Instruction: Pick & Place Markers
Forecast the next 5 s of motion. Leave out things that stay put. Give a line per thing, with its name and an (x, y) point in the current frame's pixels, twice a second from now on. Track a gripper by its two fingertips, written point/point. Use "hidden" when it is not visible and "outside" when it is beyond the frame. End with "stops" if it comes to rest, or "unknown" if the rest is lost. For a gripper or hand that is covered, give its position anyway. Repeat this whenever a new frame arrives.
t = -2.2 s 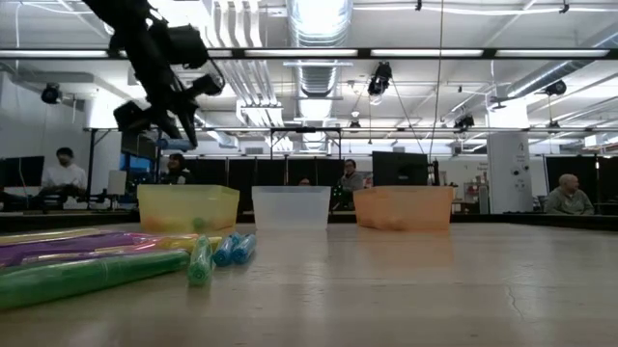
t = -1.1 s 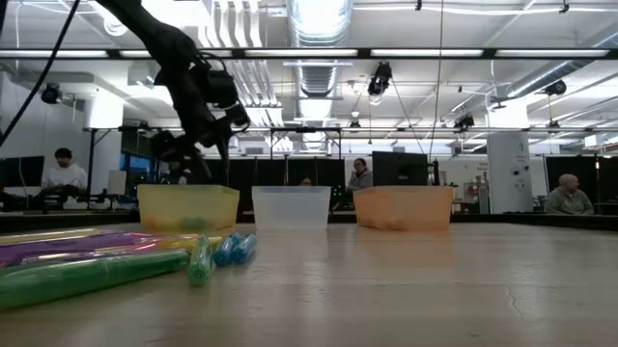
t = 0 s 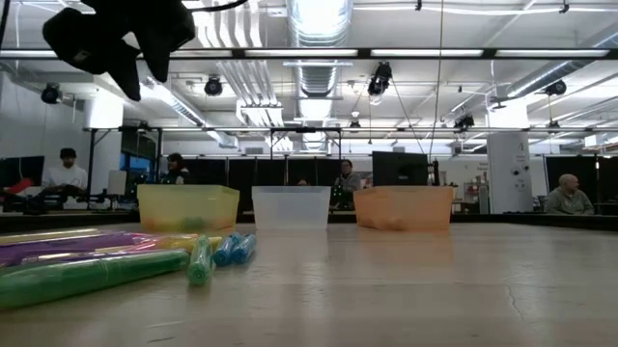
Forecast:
yellow highlighter: (34, 238) (34, 238) (34, 238) (27, 238) (80, 180) (153, 143) (188, 163) (195, 203) (196, 215) (196, 219) (196, 221)
robot's left gripper: (142, 97)/(166, 80) (74, 168)/(104, 156) (33, 242)/(65, 239) (14, 261)/(32, 261) (77, 201)/(85, 199) (189, 145)/(195, 143) (204, 159)/(210, 157) (199, 188)/(213, 184) (183, 149)/(200, 142) (116, 109)/(139, 96) outside
robot's right gripper: outside outside outside outside outside outside outside outside outside outside (364, 0)/(364, 11)

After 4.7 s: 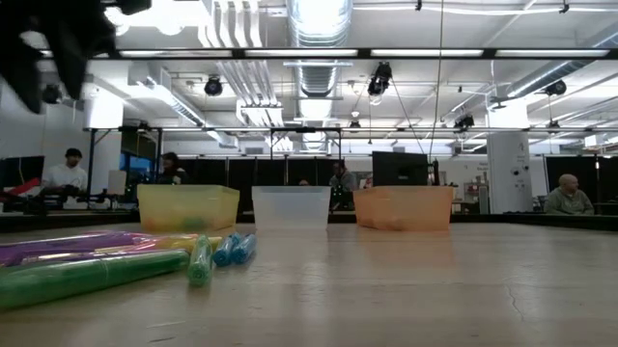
green highlighter: hidden hidden hidden hidden hidden hidden hidden hidden (192, 180) (204, 209) (205, 215)
robot's left gripper: (36, 105)/(73, 93) outside outside outside outside outside (69, 156)/(80, 153) (188, 129)/(193, 126) (202, 180)/(207, 177) (207, 185)/(220, 177) (223, 130)/(238, 116)
robot's right gripper: outside (372, 13)/(371, 22) (369, 11)/(367, 20) (363, 6)/(362, 15) (361, 4)/(359, 13) (381, 7)/(377, 16) outside/(358, 2) outside/(347, 7) (341, 25)/(346, 29) (341, 30)/(346, 34) (346, 33)/(350, 37)

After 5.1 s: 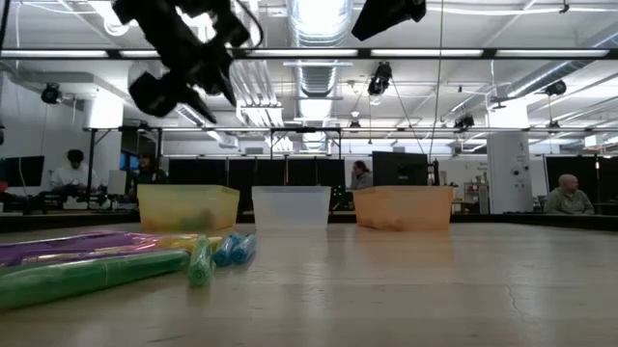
purple highlighter: (60, 248) (60, 248) (60, 248) (60, 248) (60, 248) (59, 234) (58, 220) (100, 193) (170, 157) (186, 171) (189, 199)
robot's left gripper: (220, 117)/(236, 101) (180, 87)/(205, 65) (120, 138)/(157, 111) (66, 193)/(114, 165) (71, 232)/(115, 213) (38, 269)/(74, 258) (73, 245)/(87, 240) (159, 170)/(169, 166) (194, 143)/(200, 140) (208, 161)/(214, 158) (202, 180)/(217, 175)
robot's right gripper: (353, 36)/(357, 39) (370, 16)/(374, 21) (378, 26)/(382, 32) (380, 32)/(384, 37) (381, 35)/(385, 40) (380, 34)/(384, 39) (374, 28)/(378, 34) (368, 23)/(373, 29) (365, 21)/(369, 27) stops

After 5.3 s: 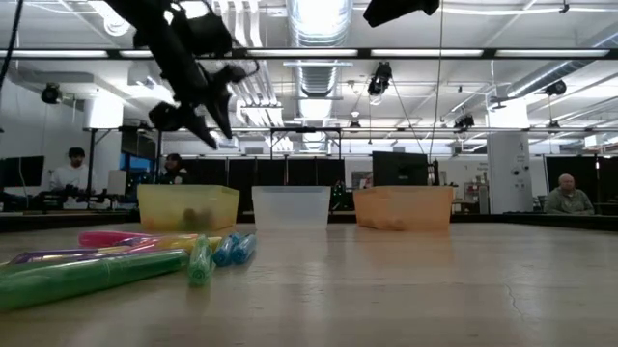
pink marker: (130, 240) (130, 240) (130, 240) (130, 240) (130, 240) (134, 229) (165, 195) (236, 156) (285, 154) (293, 212) (295, 222)
robot's left gripper: (220, 143)/(232, 134) (183, 115)/(186, 101) (144, 168)/(132, 161) (158, 210)/(143, 207) (135, 243)/(116, 243) (126, 256)/(121, 257) (168, 196)/(169, 194) (280, 122)/(283, 118) (286, 160)/(289, 157) (294, 175)/(303, 167) (272, 143)/(285, 134)
robot's right gripper: (365, 21)/(369, 26) (365, 21)/(369, 27) (366, 23)/(371, 30) (371, 11)/(375, 18) (375, 8)/(379, 15) (375, 10)/(379, 16) (375, 9)/(379, 15) outside/(372, 7) stops

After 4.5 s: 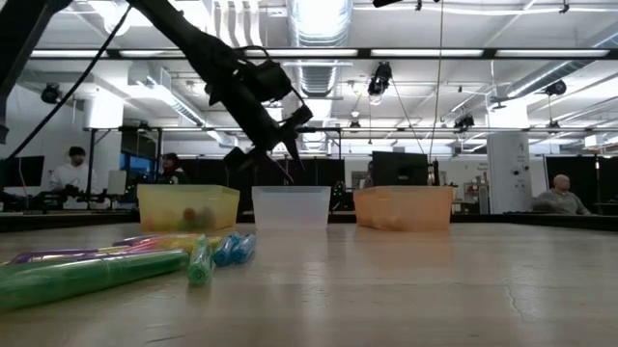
purple marker: (154, 242) (154, 242) (154, 242) (153, 242) (150, 242) (134, 242) (190, 199) (262, 161) (283, 163) (287, 186) (288, 213)
robot's left gripper: (294, 175)/(303, 167) (266, 143)/(279, 134) (192, 148)/(210, 138) (150, 202)/(171, 195) (151, 244)/(173, 239) (151, 251)/(161, 248) (203, 199)/(207, 197) (276, 150)/(279, 148) (284, 164)/(287, 162) (287, 174)/(295, 169) (287, 146)/(297, 137)

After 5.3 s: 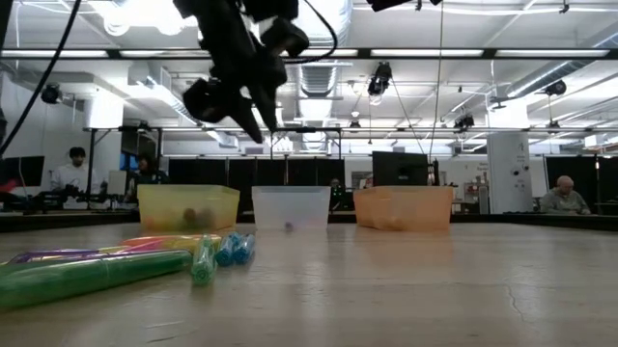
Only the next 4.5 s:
orange marker: (166, 242) (166, 242) (166, 242) (166, 242) (177, 235) (234, 208) (255, 186) (276, 165) (280, 193) (289, 224)
green marker: (204, 261) (204, 261) (204, 261) (207, 262) (221, 263) (234, 262) stops
blue marker: (227, 251) (227, 251) (227, 251) (230, 251) (245, 251) stops
blue marker: (244, 249) (244, 249) (244, 249) (248, 249) (266, 249) (283, 251) stops
yellow marker: (187, 246) (187, 246) (187, 246) (190, 246) (202, 248) stops
robot's left gripper: (265, 139)/(276, 130) (195, 166)/(210, 158) (175, 207)/(189, 197) (173, 243)/(186, 236) (189, 251)/(194, 249) (254, 197)/(259, 194) (305, 139)/(308, 136) (278, 162)/(282, 159) (278, 177)/(285, 173) (289, 142)/(297, 134)

